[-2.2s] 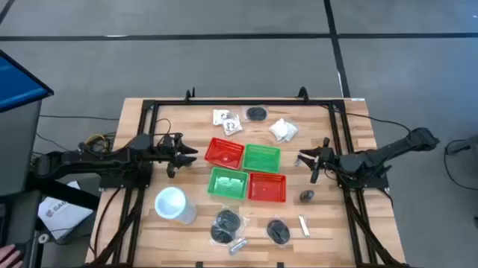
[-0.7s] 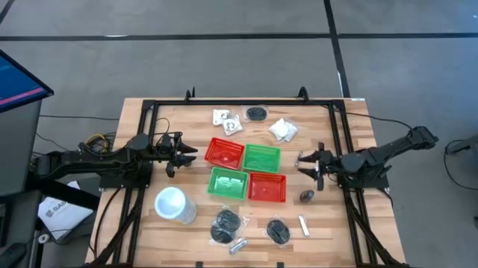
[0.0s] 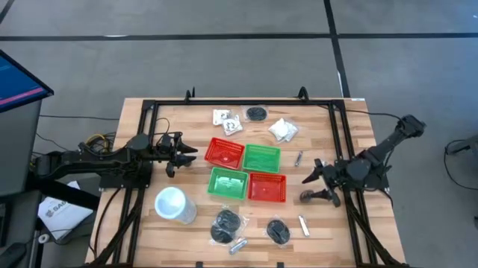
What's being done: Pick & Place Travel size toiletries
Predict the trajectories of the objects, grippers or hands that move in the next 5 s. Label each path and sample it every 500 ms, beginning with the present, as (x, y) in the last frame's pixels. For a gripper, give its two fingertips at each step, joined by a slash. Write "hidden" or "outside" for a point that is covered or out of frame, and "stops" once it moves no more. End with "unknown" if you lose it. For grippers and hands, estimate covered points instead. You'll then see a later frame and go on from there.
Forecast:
dark roll-on deodorant bottle: (307, 196) (307, 196) (307, 196) (307, 196) (307, 196) (307, 196) (306, 196) (296, 194) (285, 191) (273, 189) (264, 190)
robot's right gripper: (307, 197)/(302, 184) (310, 200)/(304, 188) (309, 201)/(304, 188) (306, 202)/(303, 190) (304, 204)/(300, 192) (301, 204)/(299, 192) (300, 204)/(298, 194) (295, 201)/(294, 191) (286, 196)/(285, 186) (269, 194)/(268, 184) (258, 196)/(258, 186)

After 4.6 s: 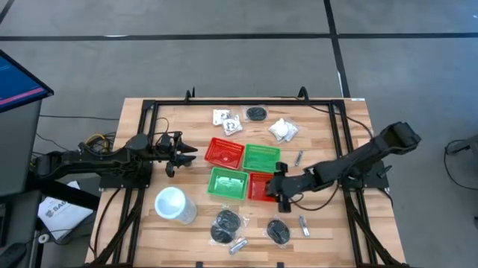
robot's right gripper: (265, 195)/(265, 185) (258, 195)/(258, 184) (255, 192)/(256, 181) (256, 192)/(257, 180) (256, 190)/(257, 178) (257, 185)/(257, 172) (260, 184)/(260, 171) stops

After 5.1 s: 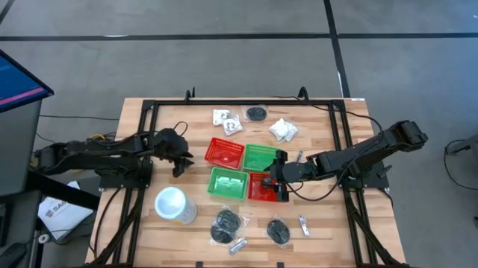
dark roll-on deodorant bottle: (185, 161) (185, 161) (185, 161) (185, 161) (185, 161) (185, 161) (187, 161) (190, 158) (194, 156) (207, 156) (220, 154)
robot's left gripper: (193, 158)/(194, 164) (193, 159)/(194, 164) (193, 163)/(194, 168) (193, 163)/(194, 167) (194, 163)/(194, 167) (195, 162)/(196, 165) (196, 161)/(197, 164) (201, 157)/(201, 160) (206, 150)/(206, 153) (215, 151)/(215, 155) (233, 147)/(233, 151)
robot's right gripper: (263, 184)/(263, 171) (263, 184)/(263, 171) (263, 184)/(263, 171) (263, 184)/(263, 171) (263, 184)/(263, 171) (263, 184)/(263, 171) (263, 184)/(263, 171) (263, 184)/(263, 171) (263, 184)/(263, 171) (257, 177)/(258, 164) (249, 170)/(250, 157)

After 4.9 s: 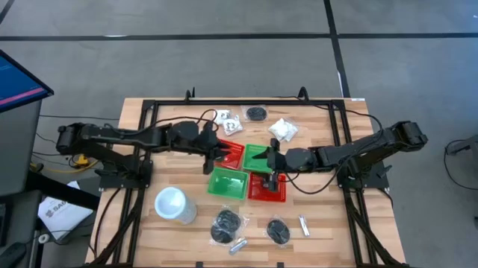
dark roll-on deodorant bottle: (220, 155) (224, 152) (227, 151) (228, 151) (228, 151) (227, 152) (227, 152) (226, 153) (226, 153) (232, 161) (243, 176)
robot's left gripper: (232, 148)/(232, 152) (237, 144)/(237, 148) (238, 143)/(238, 147) (238, 145)/(238, 149) (238, 144)/(238, 148) (239, 144)/(239, 148) (238, 145)/(238, 149) (238, 146)/(238, 150) (238, 142)/(239, 148) (232, 134)/(233, 143) (233, 138)/(233, 145)
robot's right gripper: (250, 171)/(251, 158) (245, 160)/(247, 147) (237, 158)/(239, 144) (235, 157)/(237, 143) (235, 156)/(236, 143) (226, 159)/(227, 145) (215, 161)/(215, 148) (215, 159)/(215, 150) (215, 160)/(215, 151) (224, 164)/(223, 155) (241, 186)/(240, 177)

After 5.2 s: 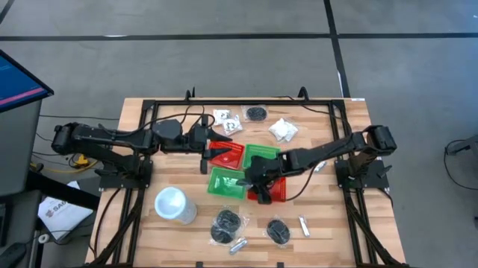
dark roll-on deodorant bottle: (247, 183) (255, 187) (263, 191) (269, 191) (270, 191) (270, 193) stops
robot's right gripper: (248, 191)/(247, 183) (262, 201)/(262, 193) (265, 196)/(264, 188) (271, 192)/(272, 184) (274, 190)/(275, 182) (274, 191)/(275, 182) (275, 190)/(277, 178) (285, 183)/(286, 176) (294, 168)/(296, 162) (300, 158)/(303, 154) (300, 155)/(305, 152)

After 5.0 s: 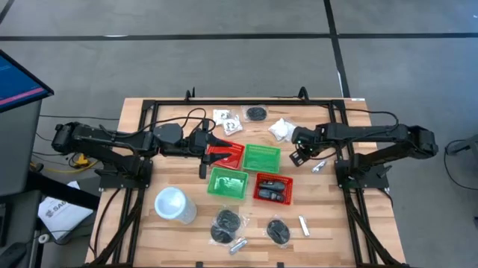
robot's right gripper: (300, 155)/(305, 152) (298, 157)/(302, 154) (298, 160)/(303, 158) (295, 166)/(298, 162) (297, 166)/(298, 161) (292, 160)/(292, 154) (304, 156)/(302, 151) (304, 160)/(301, 155) (302, 163)/(299, 158) stops

